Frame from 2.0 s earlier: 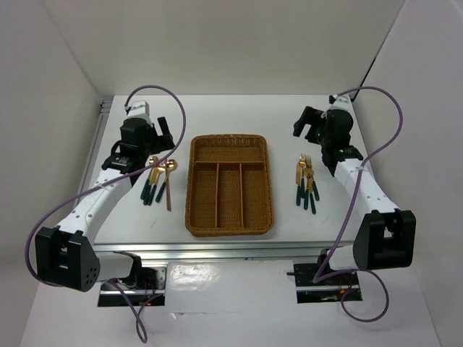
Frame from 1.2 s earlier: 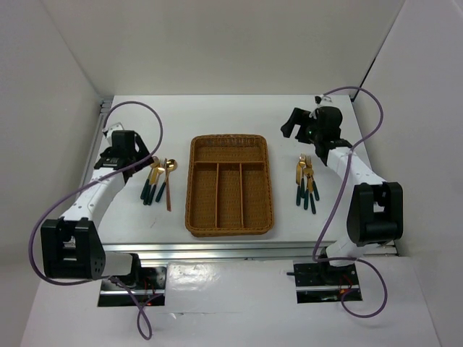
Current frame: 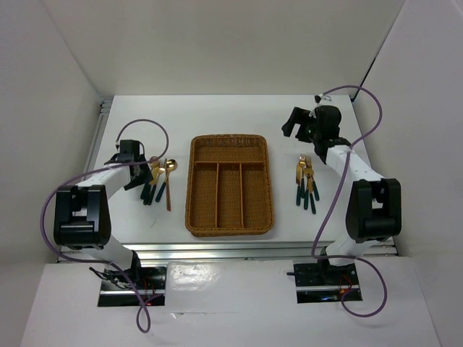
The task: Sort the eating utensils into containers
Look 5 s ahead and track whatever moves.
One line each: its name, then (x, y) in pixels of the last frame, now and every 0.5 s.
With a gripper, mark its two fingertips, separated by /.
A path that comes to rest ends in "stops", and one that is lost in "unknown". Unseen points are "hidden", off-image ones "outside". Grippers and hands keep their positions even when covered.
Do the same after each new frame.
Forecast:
gold spoon with green handle: (148, 178) (145, 177) (142, 176) (165, 175) (191, 175) (201, 186) (205, 192) (207, 196) stops
robot's left gripper: (133, 186)/(148, 180) (138, 184)/(146, 181) (140, 181)/(145, 179) (147, 164)/(152, 161) (190, 180)/(195, 179) (200, 192)/(205, 191) (200, 198)/(210, 196) (195, 176)/(215, 172) (147, 174)/(166, 165) (141, 186)/(155, 178) (142, 191)/(154, 184)

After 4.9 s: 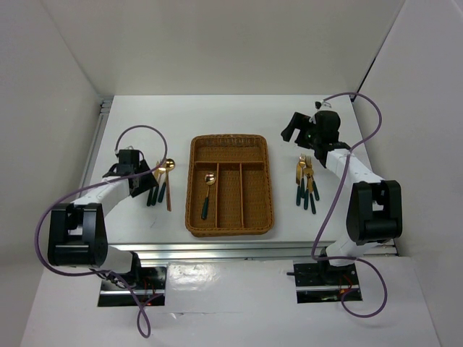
gold knife with green handle: (153, 184) (153, 184) (149, 183) (147, 182) (147, 182) (158, 175) (176, 173) (194, 177) (206, 185) (204, 192) (202, 196)
robot's left gripper: (142, 191)/(155, 184) (143, 193)/(153, 187) (146, 189)/(150, 187) (143, 188)/(151, 184) (145, 186)/(148, 184) (156, 182)/(160, 180) (170, 171)/(174, 170) (196, 180)/(200, 179) (203, 190)/(207, 189) (201, 196)/(205, 195) (197, 194)/(209, 191)

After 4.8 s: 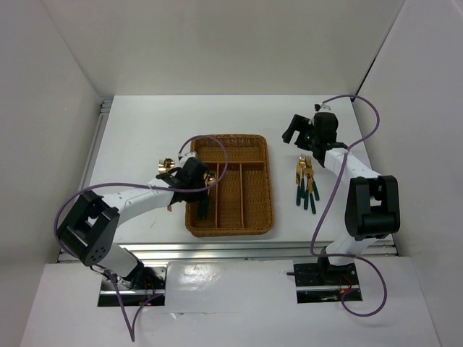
gold knife with green handle: (202, 196) (202, 196) (202, 197) (202, 197) (202, 197) (202, 197) (201, 195) (202, 188) (204, 180) (219, 178) (229, 189)
robot's left gripper: (198, 196)/(207, 194) (196, 183)/(213, 180) (169, 171)/(186, 167) (193, 181)/(207, 181) (195, 192)/(206, 192) (196, 199)/(207, 199) (196, 201)/(204, 200) (197, 201)/(201, 200) (200, 182)/(204, 182) (218, 185)/(222, 184) (225, 194)/(231, 193)
robot's right gripper: (284, 135)/(303, 141) (283, 135)/(303, 141) (284, 137)/(304, 144) (285, 137)/(305, 145) (285, 141)/(304, 149) (285, 142)/(304, 150) (286, 142)/(305, 150) (286, 142)/(306, 150) (286, 142)/(306, 150) (288, 141)/(308, 150) (288, 145)/(308, 153)

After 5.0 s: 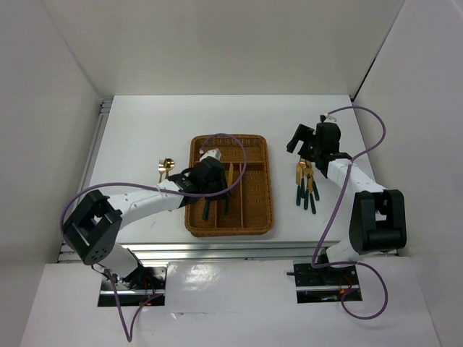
gold fork with green handle: (160, 181) (160, 181) (160, 181) (160, 181) (160, 181) (160, 181) (158, 182) (157, 182) (169, 176) (200, 168) (235, 180)
robot's left gripper: (225, 194)/(231, 193) (224, 192)/(236, 191) (206, 161)/(225, 160) (150, 181)/(167, 173) (146, 188)/(159, 182) (148, 189)/(160, 184) (151, 189)/(161, 185) (154, 187)/(158, 185) (156, 176)/(160, 174) (198, 172)/(203, 171) (238, 183)/(242, 182)
robot's right gripper: (288, 145)/(308, 153) (288, 145)/(308, 153) (289, 149)/(308, 158) (284, 148)/(302, 156) (281, 149)/(299, 157) (280, 150)/(298, 158) (280, 150)/(298, 158) (280, 150)/(298, 158) (280, 150)/(298, 158) (285, 149)/(304, 157) (300, 142)/(319, 154)

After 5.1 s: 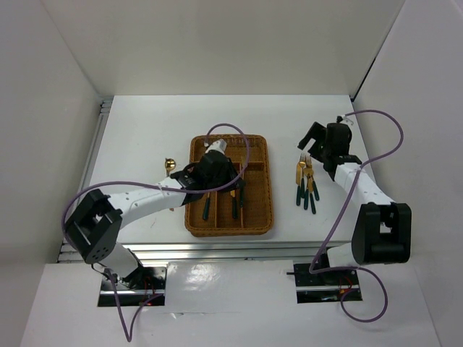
gold fork with green handle: (242, 182) (247, 191) (250, 197) stops
robot's left gripper: (240, 184)/(245, 182) (249, 187)/(254, 185) (248, 186)/(261, 182) (211, 151)/(231, 148) (157, 177)/(179, 170) (154, 188)/(170, 181) (155, 190)/(169, 184) (155, 191)/(166, 186) (158, 189)/(166, 185) stops
robot's right gripper: (301, 142)/(320, 154) (301, 145)/(320, 157) (300, 145)/(319, 157) (296, 147)/(315, 158) (293, 147)/(311, 157) stops

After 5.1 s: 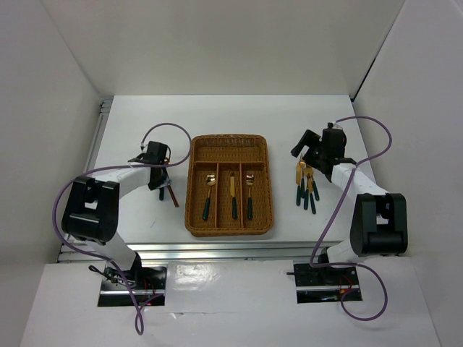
gold spoon with green handle: (163, 179) (161, 179) (188, 179) (208, 183) (208, 191) (206, 193) stops
gold knife with green handle: (298, 184) (298, 184) (298, 184) (298, 184) (298, 184) (298, 184) (298, 184) (297, 182) (295, 180) (275, 168) (248, 167)
robot's left gripper: (158, 187)/(165, 185) (159, 187)/(164, 185) (172, 177)/(177, 175) (205, 192)/(210, 191) (201, 197)/(213, 195) (200, 183)/(219, 180) (194, 180)/(214, 179) (188, 177)/(209, 174) (184, 176)/(205, 173) (173, 177)/(194, 173) (162, 182)/(181, 175)
robot's right gripper: (293, 150)/(311, 161) (293, 150)/(311, 161) (293, 150)/(311, 161) (293, 151)/(311, 161) (291, 160)/(309, 170) (291, 174)/(306, 183) (287, 186)/(302, 193) (291, 193)/(300, 198) (292, 191)/(295, 193) (275, 168)/(278, 168) (244, 191)/(247, 191)

